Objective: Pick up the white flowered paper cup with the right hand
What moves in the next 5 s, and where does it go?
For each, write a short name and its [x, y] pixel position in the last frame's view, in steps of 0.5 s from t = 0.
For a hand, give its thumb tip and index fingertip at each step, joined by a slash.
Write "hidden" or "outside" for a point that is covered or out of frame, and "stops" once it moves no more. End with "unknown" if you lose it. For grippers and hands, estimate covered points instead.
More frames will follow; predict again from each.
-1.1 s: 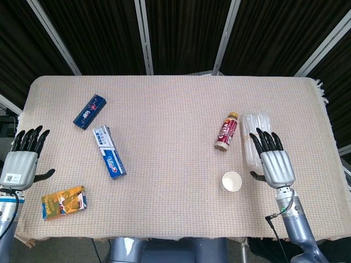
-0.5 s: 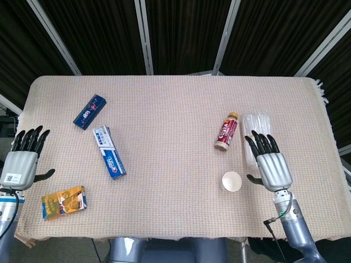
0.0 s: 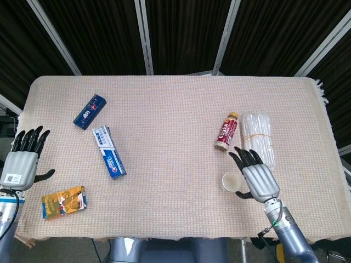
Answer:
white flowered paper cup: [231, 181] [231, 181] [231, 182] [226, 182] [212, 183] [202, 183] [207, 181] [211, 178] [211, 178] [211, 179] [202, 177]
right robot hand: [236, 192]/[229, 153] [229, 198]/[220, 165] [229, 196]/[222, 169] [227, 193]/[223, 172] [212, 192]/[210, 174] [202, 192]/[201, 175] [209, 190]/[207, 166] [213, 189]/[209, 160] [209, 189]/[206, 168] [207, 188]/[205, 173] [196, 185]/[197, 170]

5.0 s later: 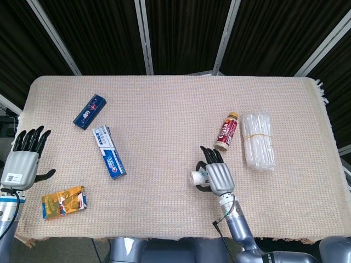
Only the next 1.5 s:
white flowered paper cup: [202, 177] [196, 167] [198, 171] [204, 173]
right robot hand: [196, 185]/[197, 170] [188, 173]/[193, 157] [191, 176]/[197, 163] [197, 179]/[203, 164]

